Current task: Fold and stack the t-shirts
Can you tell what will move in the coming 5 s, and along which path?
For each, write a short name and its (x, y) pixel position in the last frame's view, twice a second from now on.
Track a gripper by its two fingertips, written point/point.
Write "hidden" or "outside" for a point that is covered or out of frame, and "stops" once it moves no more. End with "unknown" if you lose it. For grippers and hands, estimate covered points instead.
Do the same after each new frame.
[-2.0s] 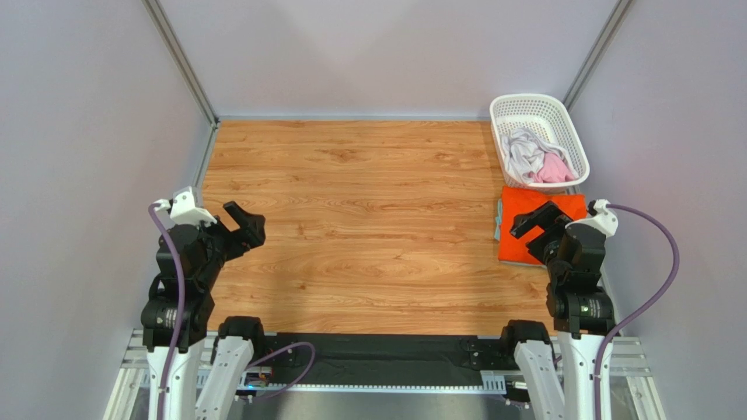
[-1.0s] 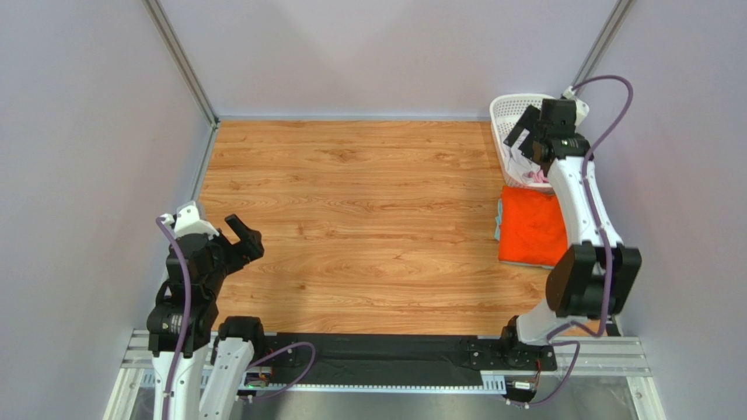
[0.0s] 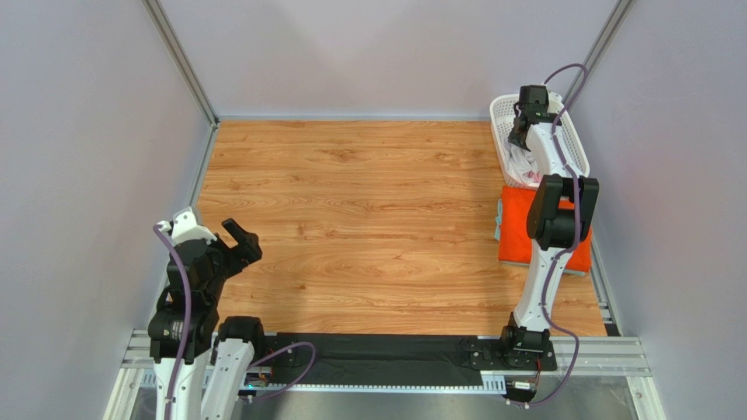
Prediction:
white t-shirt: (530, 153) (530, 153) (535, 130) (458, 142) (376, 190) (370, 225) (370, 226) (370, 226) (370, 224) (370, 224) (364, 224)
robot's left gripper: (222, 251)/(254, 234) (221, 253)/(253, 236) (221, 253)/(253, 236) (224, 253)/(255, 236) (230, 256)/(260, 238) (267, 272)/(292, 254) (280, 293)/(304, 273) (300, 287)/(300, 287) (297, 271)/(297, 271) (296, 271)/(296, 271) (284, 232)/(284, 232)
robot's right gripper: (522, 144)/(527, 146) (530, 133)/(530, 133) (558, 53)/(558, 53) outside (422, 68)/(422, 68) (444, 166)/(470, 180) (453, 191)/(483, 203) (451, 205)/(481, 216) (435, 215)/(460, 220) (440, 223)/(443, 224) (446, 188)/(446, 188)

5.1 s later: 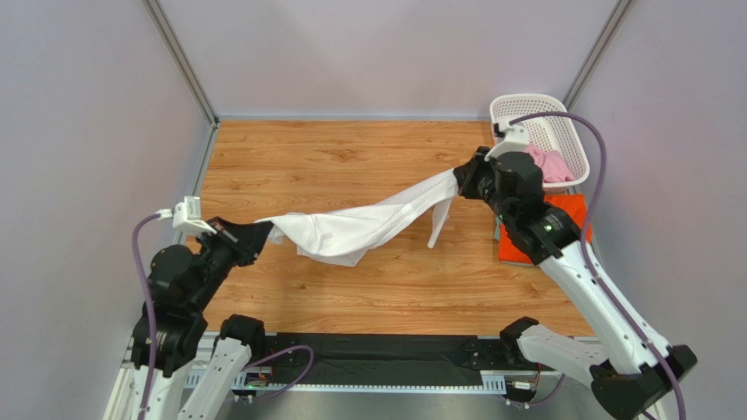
white t-shirt: (362, 224) (379, 225) (379, 202) (368, 155) (360, 184) (357, 212) stops
robot's left gripper: (271, 221)/(271, 221) (218, 203)/(218, 203) (275, 121)/(275, 121) (244, 62)/(244, 62) (265, 244)/(267, 242) (252, 263)/(274, 240) (268, 266)/(290, 246) (268, 276)/(289, 254) (271, 278)/(292, 257) (288, 278)/(313, 264) (286, 282)/(314, 269)
robot's right gripper: (457, 169)/(457, 169) (520, 137)/(520, 137) (474, 81)/(474, 81) (480, 45)/(480, 45) (444, 231)/(446, 231) (434, 250)/(464, 252) (385, 289)/(411, 273) (361, 297)/(382, 277) (365, 278)/(365, 278) (357, 254)/(357, 254) (350, 245)/(357, 241)

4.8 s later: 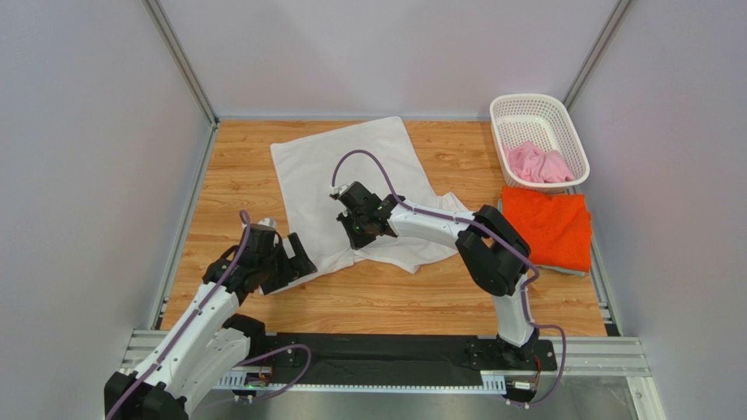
robot's left gripper: (288, 282)/(315, 269) (280, 273)/(308, 259) (289, 277)/(316, 264) (302, 292)/(329, 284) (303, 282)/(333, 277) (304, 276)/(334, 273) (304, 270)/(323, 267) (310, 264)/(321, 262) (311, 263)/(322, 262) (302, 259)/(325, 254) (296, 259)/(327, 252)
robot's right gripper: (353, 245)/(354, 245) (343, 256)/(361, 244) (359, 301)/(377, 286) (367, 290)/(380, 281) (363, 260)/(363, 260) (354, 248)/(355, 248) (350, 254)/(359, 248) (349, 267)/(360, 259) (339, 264)/(345, 260) (344, 277)/(344, 277) (336, 298)/(356, 293)

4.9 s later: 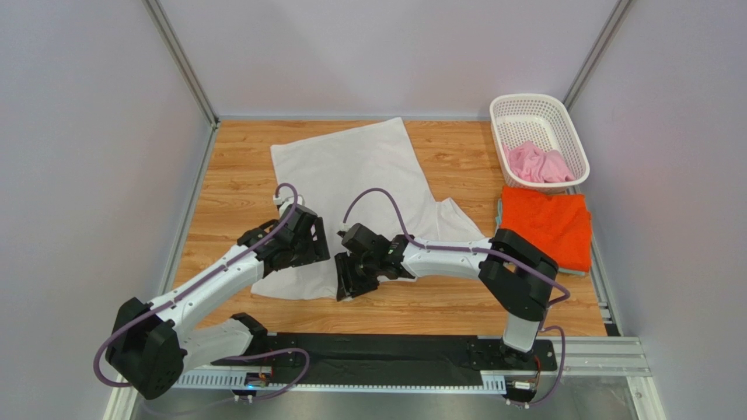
white t-shirt: (356, 213) (356, 213) (356, 213) (355, 213) (356, 218) (356, 218) (364, 219) (355, 229) stops
robot's left gripper: (298, 259)/(326, 253) (298, 259)/(329, 253) (300, 270)/(331, 264) (297, 275)/(328, 269) (299, 277)/(330, 271) (298, 259)/(329, 252) (317, 276)/(348, 272) (391, 295)/(418, 293) (363, 279)/(394, 277) (285, 262)/(314, 247) (288, 259)/(316, 246)
robot's right gripper: (338, 298)/(350, 295) (365, 275)/(393, 270) (414, 260)/(438, 263) (436, 255)/(436, 255) (442, 250)/(469, 253) (417, 248)/(449, 252) (409, 219)/(439, 222) (363, 194)/(390, 190) (395, 174)/(426, 171) (404, 248)/(435, 246) (400, 252)/(430, 251)

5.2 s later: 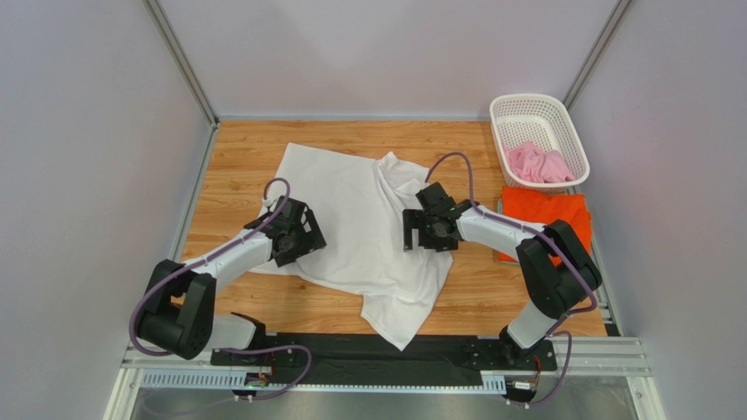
white t-shirt: (355, 231) (373, 241) (374, 248) (375, 243) (380, 217) stops
robot's left gripper: (295, 259)/(323, 246) (307, 296)/(336, 284) (286, 261)/(316, 247) (288, 253)/(316, 240) (295, 222)/(321, 209) (275, 228)/(303, 211) (259, 287)/(280, 268) (265, 286)/(279, 273) (272, 274)/(272, 274) (267, 277)/(267, 277) (266, 278)/(266, 278)
robot's right gripper: (407, 248)/(437, 249) (439, 251)/(470, 254) (428, 217)/(459, 220) (428, 217)/(458, 220) (430, 187)/(459, 191) (438, 192)/(469, 197) (446, 242)/(476, 250) (446, 247)/(475, 255) (442, 250)/(471, 257) (426, 296)/(457, 289) (424, 316)/(447, 309)

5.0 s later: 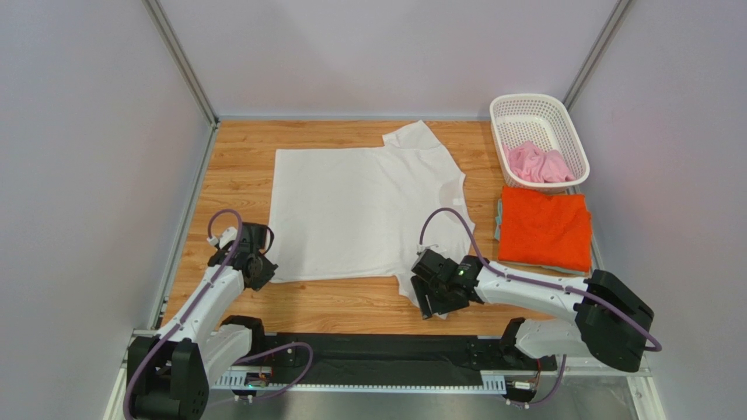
robot's left gripper: (266, 278)/(266, 278) (262, 282)/(262, 282) (263, 281)/(263, 281) (266, 264)/(266, 264) (268, 237)/(268, 237) (269, 224)/(269, 224) (263, 227)/(286, 208) (271, 235)/(295, 214) (264, 249)/(289, 228) (265, 250)/(290, 230) (283, 223)/(306, 206)
robot's right gripper: (424, 316)/(447, 309) (438, 325)/(438, 325) (439, 320)/(439, 320) (443, 264)/(443, 264) (446, 231)/(446, 231) (445, 211)/(445, 211) (432, 194)/(450, 193) (414, 216)/(444, 215) (384, 220)/(412, 219) (374, 206)/(400, 208) (398, 204)/(429, 205)

